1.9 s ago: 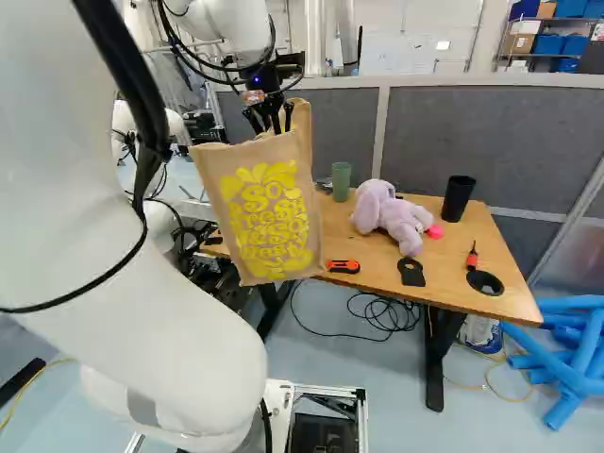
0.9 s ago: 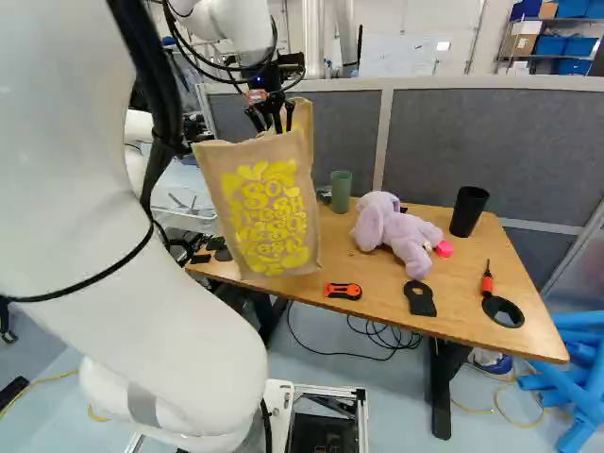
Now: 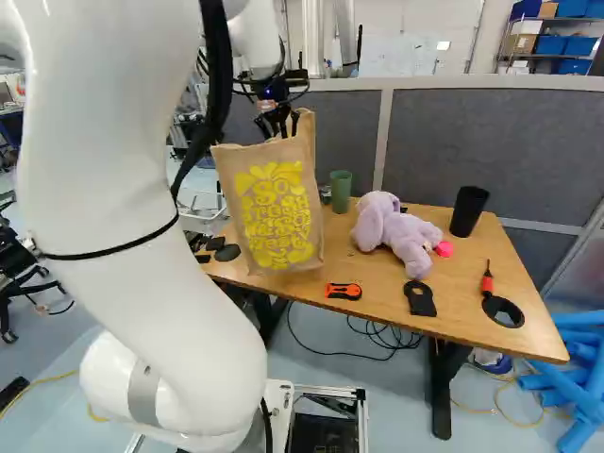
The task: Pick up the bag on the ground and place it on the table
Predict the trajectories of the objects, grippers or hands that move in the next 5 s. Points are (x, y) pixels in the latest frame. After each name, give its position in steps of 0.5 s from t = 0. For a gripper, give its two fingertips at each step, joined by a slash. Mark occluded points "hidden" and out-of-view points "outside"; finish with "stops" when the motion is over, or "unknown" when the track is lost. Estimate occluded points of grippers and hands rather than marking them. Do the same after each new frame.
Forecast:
brown paper bag with yellow print: (272, 198) (276, 203) (280, 211) (281, 217) (281, 218) (280, 219) (280, 219) (280, 219) (280, 219) (284, 209) (290, 198)
black gripper with orange fingertips: (286, 152)/(293, 150) (289, 162)/(296, 160) (290, 170)/(297, 169) (284, 173)/(299, 171) (273, 175)/(307, 173) (267, 175)/(312, 171) (265, 169)/(311, 163) (262, 158)/(309, 153) (259, 151)/(309, 145) stops

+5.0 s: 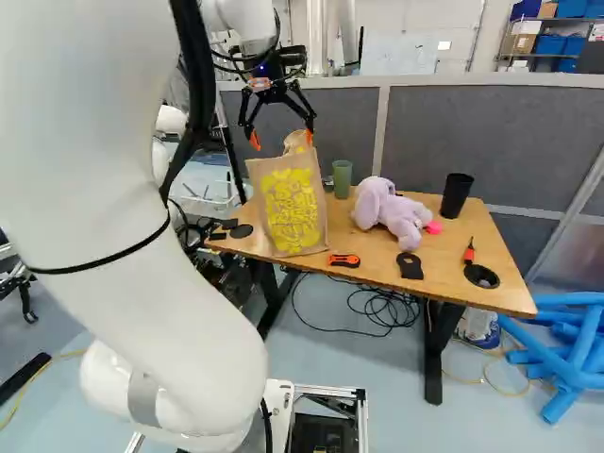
brown paper bag with yellow print: (290, 198) (295, 188) (281, 178) (283, 171) (287, 165) stops
black gripper with orange fingertips: (259, 151)/(309, 145) (259, 151)/(309, 145) (259, 151)/(309, 145) (259, 151)/(309, 145) (259, 151)/(309, 145) (259, 152)/(309, 146) (260, 156)/(309, 150) (262, 160)/(309, 155) (263, 169)/(309, 163) (262, 177)/(307, 173) (260, 186)/(304, 184)

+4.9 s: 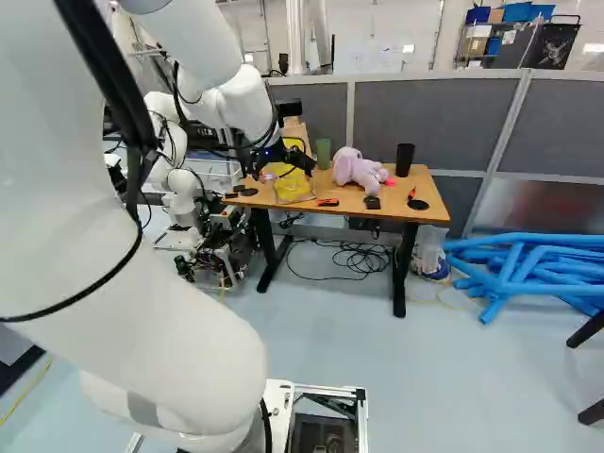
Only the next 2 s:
black gripper with orange fingertips: (261, 183)/(306, 181) (253, 195)/(297, 195) (244, 208)/(289, 209) (238, 220)/(283, 222) (235, 227)/(279, 229)

